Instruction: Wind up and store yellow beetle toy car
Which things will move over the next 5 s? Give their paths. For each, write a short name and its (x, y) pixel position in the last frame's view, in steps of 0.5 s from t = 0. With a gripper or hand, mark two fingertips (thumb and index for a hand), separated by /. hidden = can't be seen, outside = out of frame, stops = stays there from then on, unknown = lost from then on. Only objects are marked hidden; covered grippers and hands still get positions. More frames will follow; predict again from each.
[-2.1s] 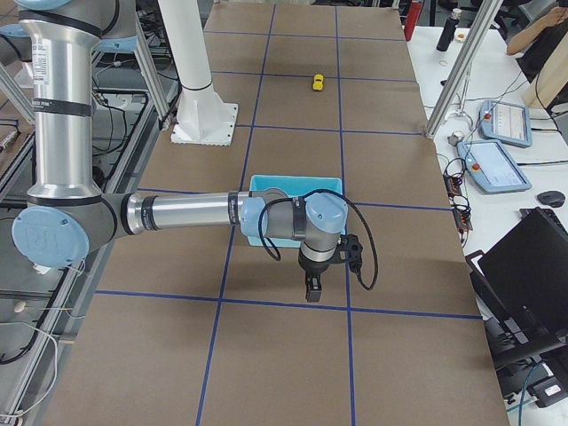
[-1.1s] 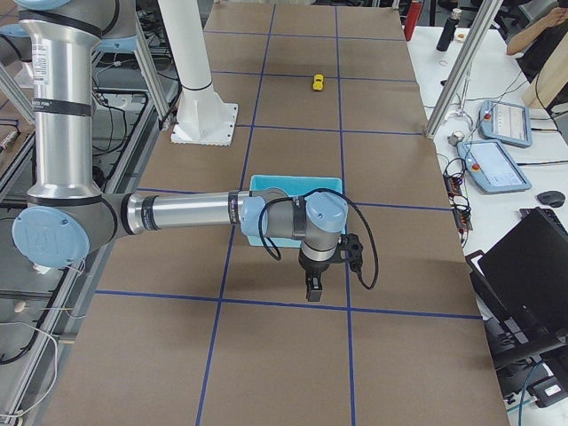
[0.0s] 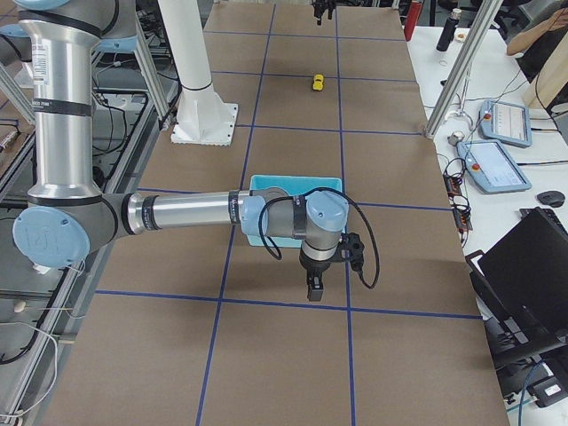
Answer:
human hand: outside outside (549, 208)/(539, 200) (552, 208)/(543, 200) (555, 213)/(548, 205) (559, 220)/(553, 212) (563, 228)/(558, 218) (552, 213)/(544, 204) (549, 207)/(538, 199) stops
robot's left gripper: (329, 21)/(319, 26) (326, 48)/(312, 51) (320, 68)/(303, 69) (323, 76)/(305, 75) (328, 79)/(311, 78) (326, 83)/(309, 82) (325, 85)/(310, 84) (328, 85)/(313, 84) (325, 86)/(315, 86) (323, 84)/(315, 84) (319, 82)/(316, 82)

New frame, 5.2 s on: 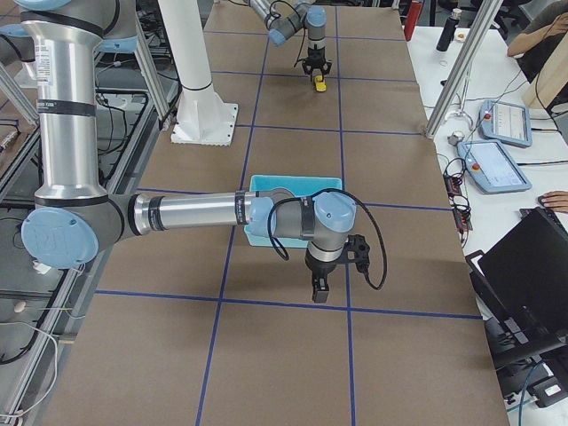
yellow beetle toy car: (319, 83) (319, 83) (319, 83) (320, 83) (320, 83) (321, 83) (317, 75) (314, 73) (310, 73) stops

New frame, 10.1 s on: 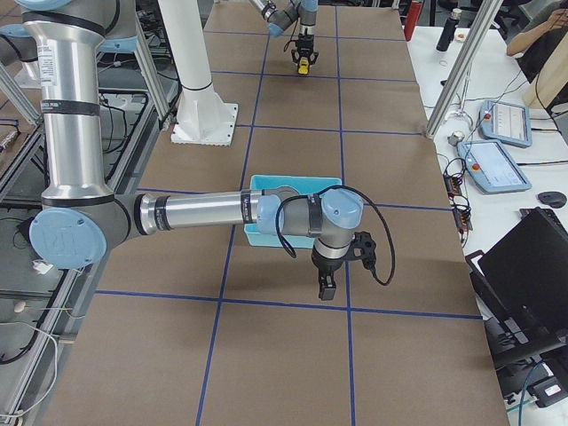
yellow beetle toy car: (303, 66) (302, 64) (302, 63) (301, 70) (300, 85) (295, 120) (290, 157) (288, 178) stops
robot's left gripper: (307, 73)/(298, 72) (308, 71)/(299, 70) (306, 70)/(298, 69) (309, 67)/(297, 66) (315, 62)/(299, 61) (323, 50)/(307, 50) (329, 26)/(316, 30) (324, 5)/(318, 12) outside/(315, 1) outside outside
robot's right gripper: (318, 266)/(322, 296) (318, 266)/(322, 296) (319, 265)/(322, 296) (318, 265)/(322, 296) (321, 260)/(326, 290) (343, 213)/(353, 239) (335, 154)/(348, 176) (314, 136)/(334, 148) (298, 145)/(321, 149) (287, 163)/(309, 164) (282, 168)/(303, 168)

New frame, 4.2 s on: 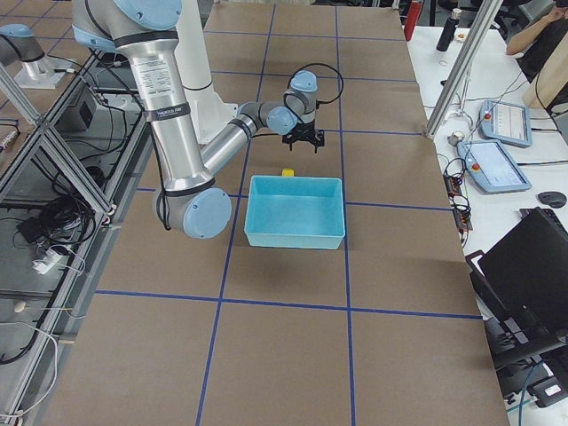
yellow beetle toy car: (288, 178) (288, 178) (287, 178) (287, 178) (286, 177) (289, 166) (295, 150) (295, 154) (292, 166) (292, 182) (293, 201)
robot's right gripper: (291, 153)/(313, 154) (285, 167)/(306, 167) (279, 170)/(301, 170) (276, 174)/(298, 174) (277, 176)/(294, 176) (280, 172)/(291, 172) (286, 151)/(297, 151) (294, 131)/(306, 131) (284, 158)/(297, 158) (288, 190)/(301, 189) (291, 210)/(303, 210)

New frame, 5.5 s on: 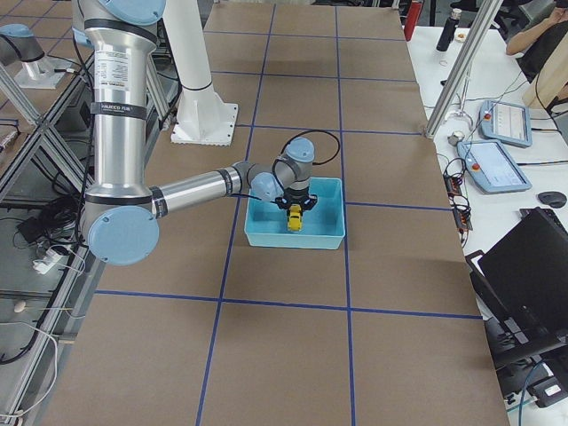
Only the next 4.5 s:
robot's right gripper: (289, 214)/(300, 214) (282, 209)/(304, 210) (290, 193)/(316, 197) (311, 193)/(334, 208) (320, 247)/(330, 275) (310, 272)/(315, 303) (315, 266)/(317, 296) (313, 258)/(313, 289) (312, 259)/(312, 289) (310, 262)/(309, 293)

